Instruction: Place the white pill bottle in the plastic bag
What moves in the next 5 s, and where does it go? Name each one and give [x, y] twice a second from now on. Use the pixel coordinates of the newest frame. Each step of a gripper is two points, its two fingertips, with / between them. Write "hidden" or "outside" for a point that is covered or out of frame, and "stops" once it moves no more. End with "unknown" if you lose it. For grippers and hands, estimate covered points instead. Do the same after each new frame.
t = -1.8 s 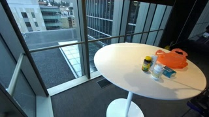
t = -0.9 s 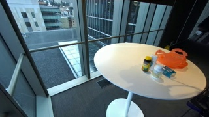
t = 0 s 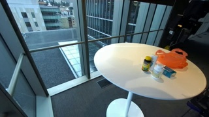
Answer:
white pill bottle: [157, 72] [157, 72] [157, 72] [157, 72] [157, 72] [157, 72] [157, 67] [158, 60] [158, 54] [163, 49] [168, 44]
gripper: [182, 42]/[170, 40] [175, 49]/[163, 48] [175, 50]/[163, 49] [173, 56]/[161, 56] [167, 62]/[156, 62] [165, 64]/[154, 65] [161, 67]/[155, 68] [160, 62]/[155, 63] [163, 50]/[158, 50] [169, 41]/[164, 40] [175, 38]/[169, 37]

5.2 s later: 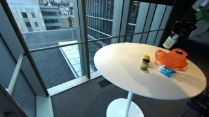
white pill bottle: [170, 42] [173, 47] [175, 53] [177, 56] [180, 59] [181, 60] [180, 62] [179, 63] stops
orange plastic bag: [171, 59] [171, 59] [172, 60] [172, 60] [174, 60] stops
gripper: [177, 38]/[171, 37] [180, 43]/[175, 42] [180, 50]/[174, 49] [182, 54]/[176, 53] [186, 56]/[180, 55] [186, 58]/[180, 57] [185, 60]/[179, 59] [185, 60]/[176, 58] [185, 58]/[172, 56] [183, 54]/[172, 52] [187, 49]/[176, 47]

